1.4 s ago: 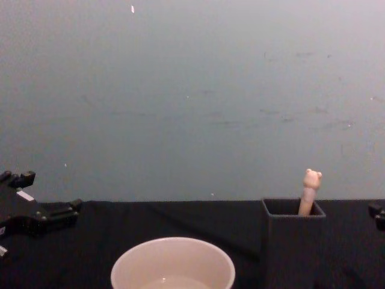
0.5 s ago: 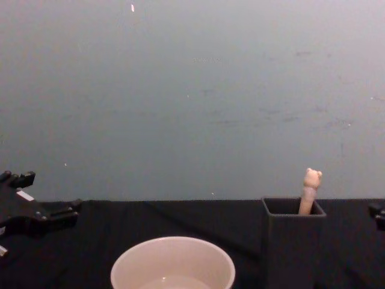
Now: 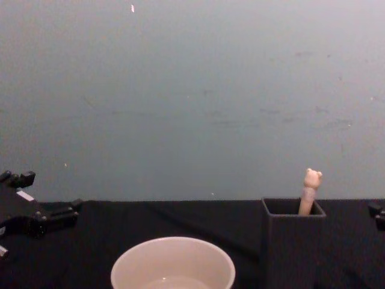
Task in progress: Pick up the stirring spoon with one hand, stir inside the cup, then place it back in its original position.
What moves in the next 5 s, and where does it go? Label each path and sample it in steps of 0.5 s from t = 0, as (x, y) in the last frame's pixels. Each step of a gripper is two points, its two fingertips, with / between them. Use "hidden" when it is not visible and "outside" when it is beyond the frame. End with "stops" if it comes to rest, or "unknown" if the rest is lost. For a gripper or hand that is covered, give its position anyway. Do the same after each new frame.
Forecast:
metal spoon with pink bear handle: (299, 232) (299, 232) (299, 232) (299, 232) (299, 232) (299, 232) (299, 232) (299, 232) (299, 232) (300, 232) (298, 221)
robot's right gripper: (376, 209)/outside (376, 209)/outside (376, 209)/outside (371, 203)/outside (337, 179)/(377, 167) (301, 182)/(339, 173) (286, 188)/(324, 178) (284, 189)/(321, 178) (289, 186)/(316, 179) (299, 184)/(309, 182) (299, 177)/(308, 175)

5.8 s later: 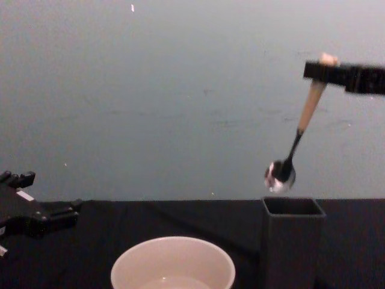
metal spoon with pink bear handle: (302, 126) (262, 152) (221, 178) (204, 198) (192, 216) (180, 234) (175, 238) (170, 242) (175, 241) (187, 236) (196, 245)
robot's right gripper: (310, 71)/(319, 71) (278, 51)/(286, 50) (218, 109)/(227, 106) (192, 162)/(200, 155) (168, 178)/(177, 170) (171, 186)/(180, 178) (194, 185)/(202, 177) (166, 201)/(175, 191) (165, 187)/(174, 179) (178, 188)/(187, 180) (192, 194)/(200, 185)

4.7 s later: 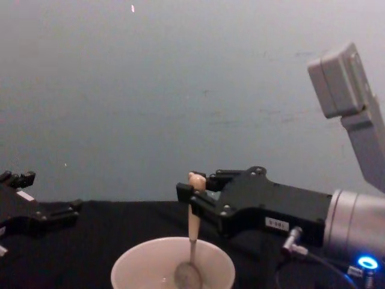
metal spoon with pink bear handle: (192, 237) (199, 250) (170, 260) (182, 249) (193, 238) (192, 245) (181, 256) (172, 239) (186, 233) (189, 233) (176, 239)
robot's right gripper: (183, 190)/(192, 182) (190, 201)/(198, 191) (160, 209)/(169, 199) (166, 191)/(175, 183) (179, 189)/(188, 181) (199, 192)/(207, 184) (168, 207)/(177, 197) (164, 189)/(173, 181) (176, 186)/(185, 179) (188, 185)/(197, 178) (188, 204)/(197, 195)

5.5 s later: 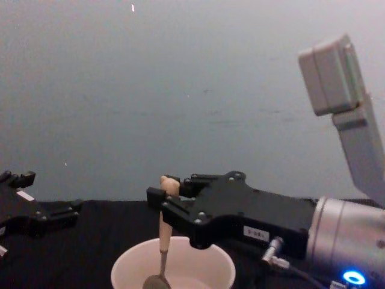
metal spoon with pink bear handle: (164, 244) (174, 237) (185, 229) (189, 187) (213, 133) (274, 89) (300, 129) (305, 155) (297, 187) (292, 211) (293, 217)
robot's right gripper: (155, 195)/(165, 186) (173, 183)/(182, 176) (176, 183)/(186, 175) (176, 154)/(186, 147) (206, 75)/(216, 70) (277, 31)/(286, 27) (300, 73)/(310, 69) (304, 100)/(313, 96) (292, 135)/(302, 132) (291, 162)/(301, 159) (294, 168)/(303, 165)

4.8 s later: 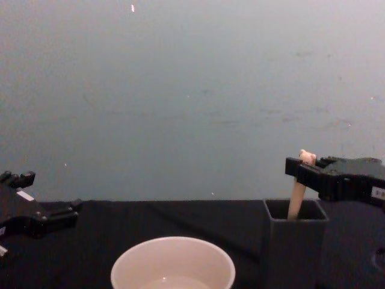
metal spoon with pink bear handle: (293, 216) (294, 219) (294, 221) (302, 228) stops
robot's right gripper: (292, 166)/(302, 163) (294, 171)/(303, 168) (294, 172)/(304, 169) (284, 174)/(310, 167) (276, 176)/(318, 165) (308, 78)/(354, 74) (332, 176)/(379, 163) (328, 217)/(374, 203) (328, 214)/(374, 200) stops

